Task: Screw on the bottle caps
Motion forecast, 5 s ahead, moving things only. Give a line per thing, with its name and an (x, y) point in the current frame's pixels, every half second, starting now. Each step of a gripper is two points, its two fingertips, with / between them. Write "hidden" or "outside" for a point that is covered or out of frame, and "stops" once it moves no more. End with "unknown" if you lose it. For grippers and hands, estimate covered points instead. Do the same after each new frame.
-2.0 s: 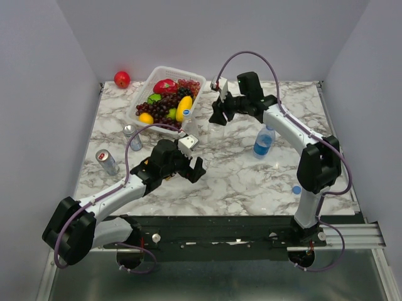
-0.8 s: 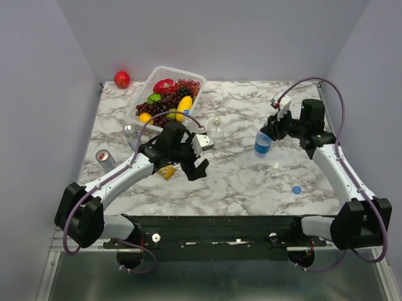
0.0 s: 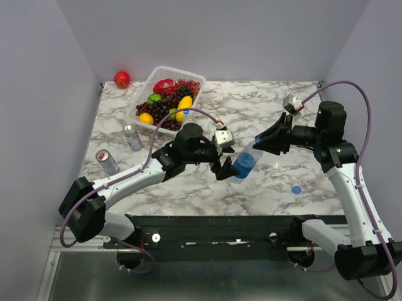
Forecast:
plastic bottle with blue label: (246, 161) (244, 156) (235, 157) (230, 163) (229, 164) (229, 164) (226, 170) (223, 179) (222, 179) (221, 179) (220, 176)
blue bottle cap: (296, 189) (296, 189) (296, 189) (296, 189) hidden hidden hidden (257, 159) (245, 169) (239, 172) (236, 170)
robot's left gripper: (235, 152)/(241, 172) (243, 157)/(247, 173) (235, 160)/(237, 171) (229, 165)/(230, 177) (228, 167)/(229, 178) (228, 167)/(229, 178) (225, 172)/(225, 184) (220, 178)/(218, 190) (217, 179)/(216, 190) (217, 178)/(216, 190) (216, 175)/(216, 187)
robot's right gripper: (254, 143)/(255, 138) (250, 140)/(251, 134) (265, 140)/(274, 129) (287, 190)/(294, 178) (293, 193)/(298, 181) (295, 191)/(299, 183) (292, 161)/(295, 154) (256, 163)/(255, 153) (247, 172)/(243, 162) (241, 177)/(238, 168) (239, 172)/(236, 163)

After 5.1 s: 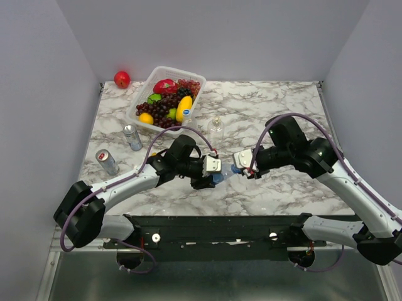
plastic bottle with blue label: (219, 176) (214, 166) (215, 165) (217, 169) (219, 171) (219, 171) (210, 155) (213, 153) (216, 151) (217, 149) (219, 141)
blue bottle cap: (236, 169) (230, 157) (231, 156) (235, 162) (237, 167) (237, 167) (228, 146) (228, 139) (230, 133) (229, 128) (227, 118)
robot's left gripper: (216, 175)/(216, 187) (209, 169)/(211, 180) (208, 161)/(212, 171) (212, 170)/(212, 180) (213, 172)/(211, 183) (214, 171)/(212, 182) (205, 157)/(208, 167) (202, 153)/(206, 162) (215, 154)/(218, 164) (221, 155)/(223, 164) (223, 144)/(229, 152)
robot's right gripper: (238, 172)/(236, 163) (230, 161)/(232, 154) (220, 135)/(227, 134) (246, 157)/(243, 137) (245, 174)/(237, 157) (240, 171)/(235, 162) (228, 150)/(228, 143) (227, 132)/(230, 132) (236, 140)/(233, 125) (229, 132)/(227, 121) (226, 118)/(227, 112)

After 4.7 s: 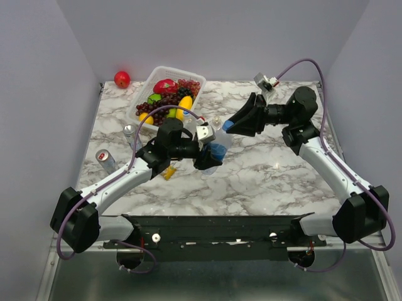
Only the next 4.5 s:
plastic bottle with blue label: (217, 149) (220, 136) (218, 145) (219, 143) (224, 140) (236, 139) (242, 140) (246, 141) stops
blue bottle cap: (228, 126) (226, 113) (224, 120) (224, 118) (230, 115) (240, 117) (245, 122) (250, 125) stops
robot's left gripper: (221, 154)/(223, 163) (220, 140)/(227, 147) (220, 149)/(225, 157) (223, 148)/(227, 156) (213, 139)/(225, 155) (199, 156)/(207, 174) (195, 165)/(202, 183) (196, 163)/(203, 181) stops
robot's right gripper: (227, 128)/(225, 123) (226, 115)/(230, 109) (222, 121)/(225, 110) (222, 118)/(223, 113) (228, 116)/(231, 111) (243, 117)/(247, 111) (244, 122)/(247, 117) (244, 126)/(248, 120) (243, 130)/(249, 119) (241, 130)/(251, 115)

